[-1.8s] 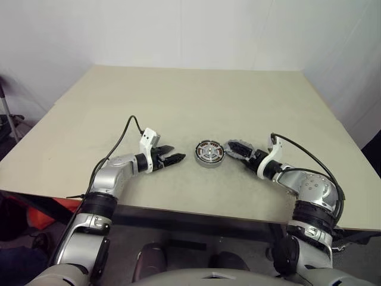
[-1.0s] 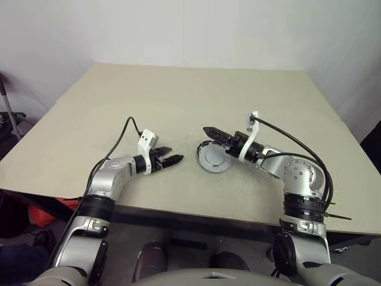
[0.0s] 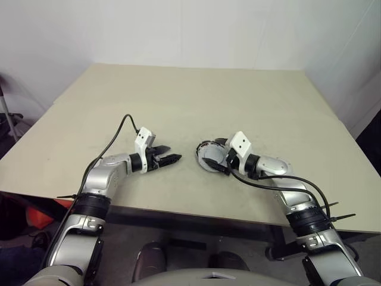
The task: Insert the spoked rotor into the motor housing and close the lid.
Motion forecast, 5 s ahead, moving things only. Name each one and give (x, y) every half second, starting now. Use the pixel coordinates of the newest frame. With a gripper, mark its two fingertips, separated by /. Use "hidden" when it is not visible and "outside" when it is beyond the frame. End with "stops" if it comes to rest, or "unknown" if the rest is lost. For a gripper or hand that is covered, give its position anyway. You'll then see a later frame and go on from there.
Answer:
gray round motor lid: (213, 158) (212, 156) (211, 153) (207, 152) (204, 151) (204, 148) (204, 146) (205, 149) (206, 149) stops
right gripper: (202, 158)/(214, 139) (203, 158)/(214, 142) (202, 155)/(211, 142) (198, 153)/(208, 141) (193, 151)/(204, 139) (193, 148)/(204, 136) (193, 147)/(203, 135) (194, 149)/(205, 137) (195, 149)/(206, 137) stops

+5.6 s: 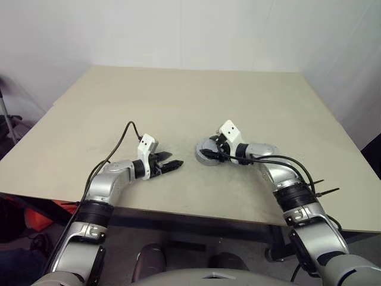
left gripper: (184, 161)/(173, 154) (185, 162)/(173, 155) (184, 162)/(173, 154) (190, 156)/(181, 150) (198, 147)/(191, 145) (204, 141)/(200, 141) (204, 143)/(200, 143) (205, 144)/(201, 144) (207, 146)/(202, 146) (205, 147)/(201, 147) (203, 147)/(198, 147)
right gripper: (199, 150)/(209, 138) (199, 149)/(210, 138) (198, 148)/(209, 137) (198, 149)/(209, 137) (197, 149)/(208, 138) (197, 149)/(208, 137) (198, 149)/(211, 136) (208, 141)/(221, 128) (221, 145)/(230, 139) (224, 151)/(229, 154) (209, 143)/(218, 152)

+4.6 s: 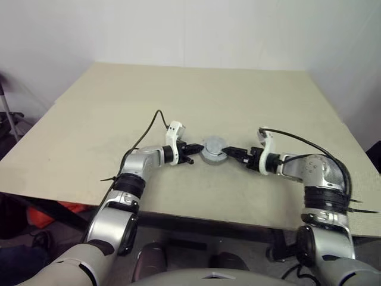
gray round motor lid: (214, 148) (212, 145) (211, 143) (205, 128) (195, 111) (188, 115) (187, 120) (186, 122) (144, 116) (118, 127) (115, 129)
round metal motor housing: (214, 152) (212, 150) (211, 147) (205, 132) (195, 114) (188, 118) (187, 122) (186, 124) (145, 118) (119, 130) (116, 132)
left gripper: (204, 147)/(200, 147) (202, 147)/(198, 147) (196, 142)/(192, 143) (184, 132)/(181, 136) (179, 125)/(177, 133) (183, 114)/(182, 130) (182, 114)/(179, 130) (179, 116)/(177, 129) (138, 112)/(138, 122) (112, 123)/(114, 131) (82, 120)/(84, 132)
right gripper: (221, 150)/(226, 154) (209, 143)/(217, 151) (211, 138)/(216, 147) (207, 122)/(211, 133) (198, 104)/(201, 117) (190, 108)/(194, 120) (190, 109)/(195, 122) (192, 106)/(199, 120) (199, 107)/(207, 123) (197, 110)/(206, 124) (199, 112)/(210, 125)

